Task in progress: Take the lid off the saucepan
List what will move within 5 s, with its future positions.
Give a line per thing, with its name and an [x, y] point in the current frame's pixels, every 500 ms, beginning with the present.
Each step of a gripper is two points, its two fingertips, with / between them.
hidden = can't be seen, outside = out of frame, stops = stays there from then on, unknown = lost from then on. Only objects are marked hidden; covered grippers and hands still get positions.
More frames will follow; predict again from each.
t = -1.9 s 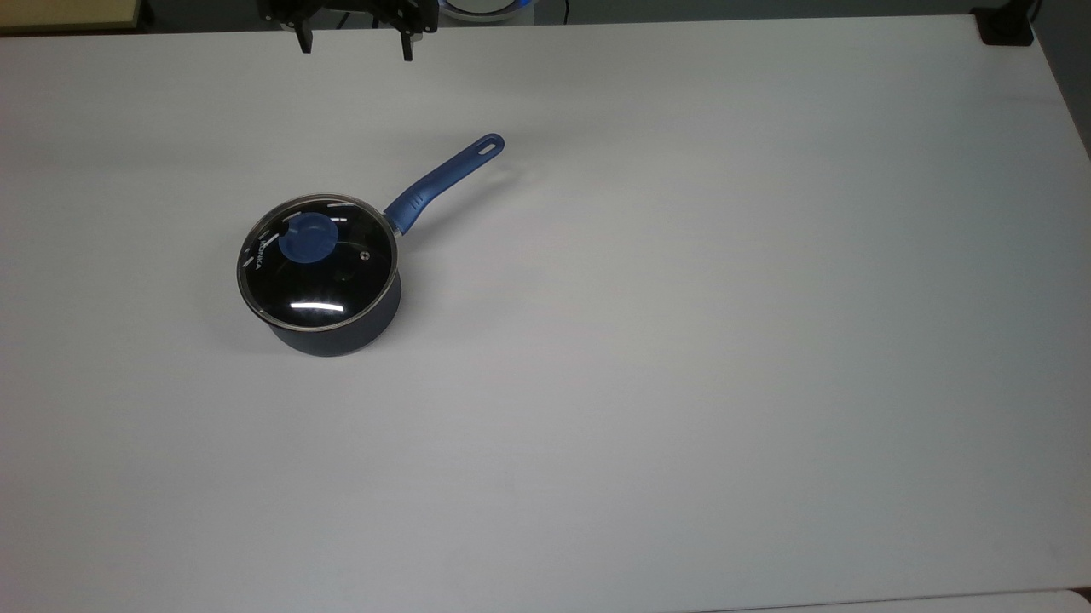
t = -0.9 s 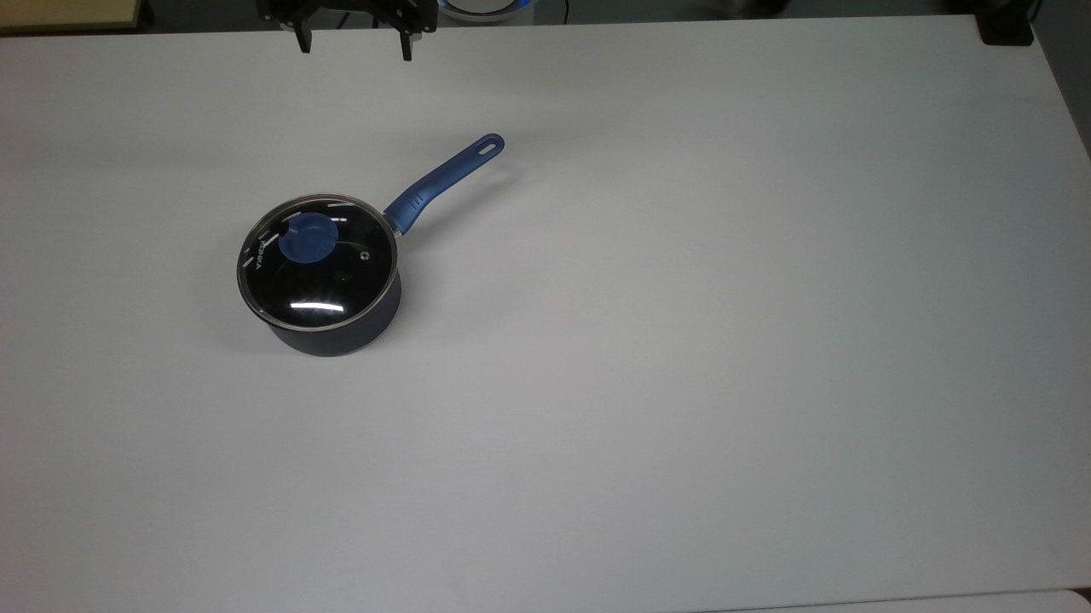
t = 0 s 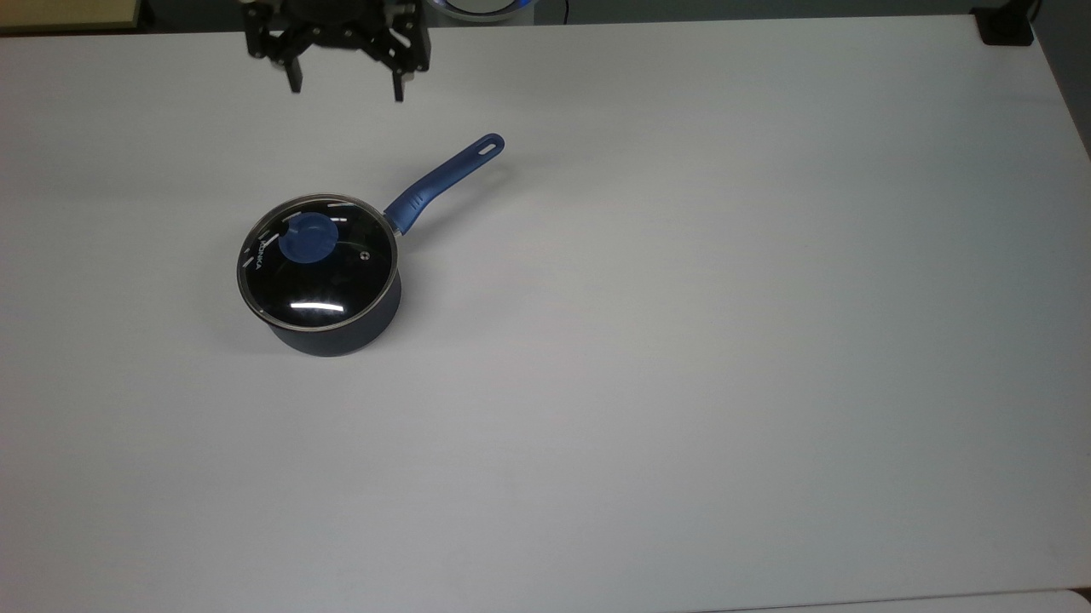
black two-finger gripper: [297, 90]/[399, 99] [247, 132]/[349, 140] [223, 167]/[322, 182] [226, 185]/[319, 213] [239, 213]/[330, 239] [255, 232]/[346, 257] [263, 237]/[351, 261] [266, 239]/[351, 261] [278, 241]/[357, 262] [284, 243]/[347, 260] [283, 242]/[340, 258]

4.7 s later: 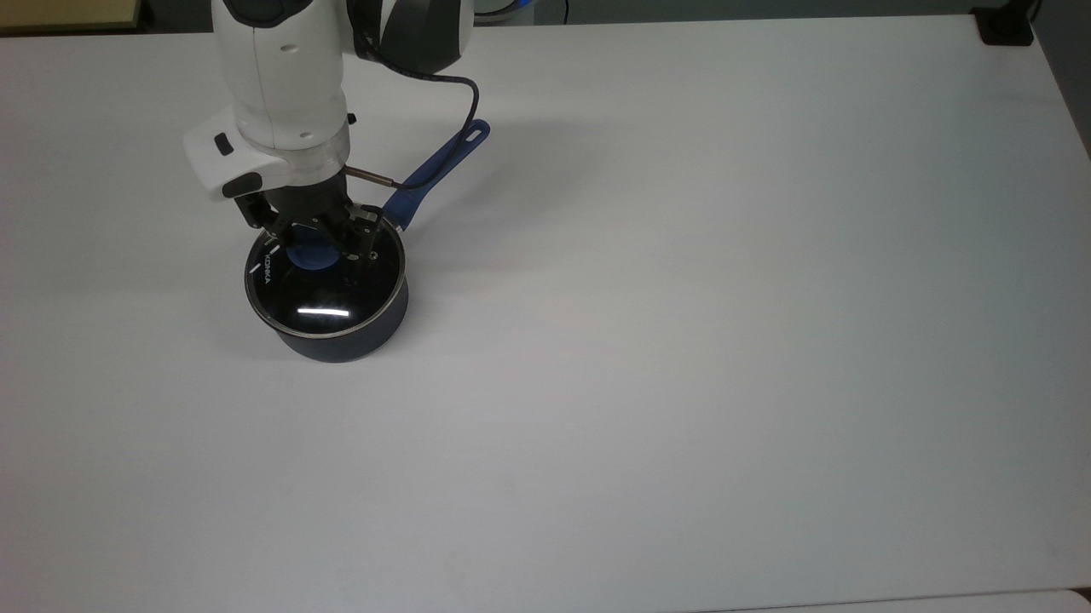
glass lid with blue knob: [324, 269] [321, 266] [311, 253] [368, 246] [479, 241] [544, 219] [540, 180] [530, 167] [540, 169] [547, 176] [552, 181]
black two-finger gripper: [285, 243]/[343, 259] [280, 240]/[336, 256] [271, 223]/[327, 240] [330, 218]/[386, 233] [442, 221]/[500, 235] [511, 202]/[567, 213] [510, 165]/[565, 174] [501, 152]/[554, 160] [512, 156]/[564, 164] [520, 164]/[571, 172] [528, 169]/[578, 174]

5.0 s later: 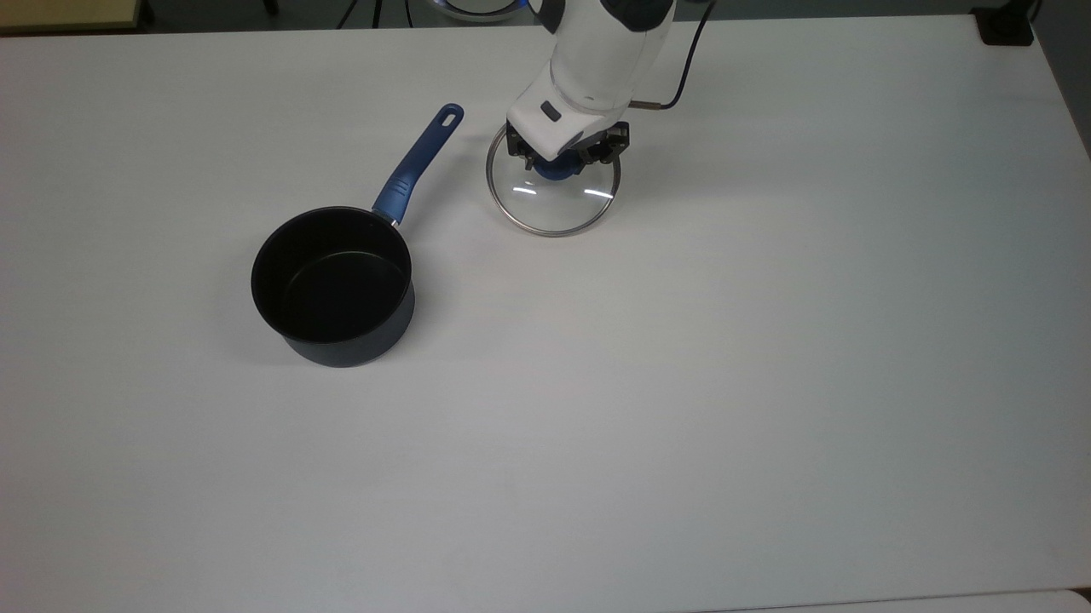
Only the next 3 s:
black two-finger gripper: [528, 169]/[578, 174] [528, 172]/[578, 175] [527, 172]/[578, 177] [519, 169]/[586, 176] [501, 161]/[588, 173] [445, 127]/[536, 139] [399, 93]/[493, 100]

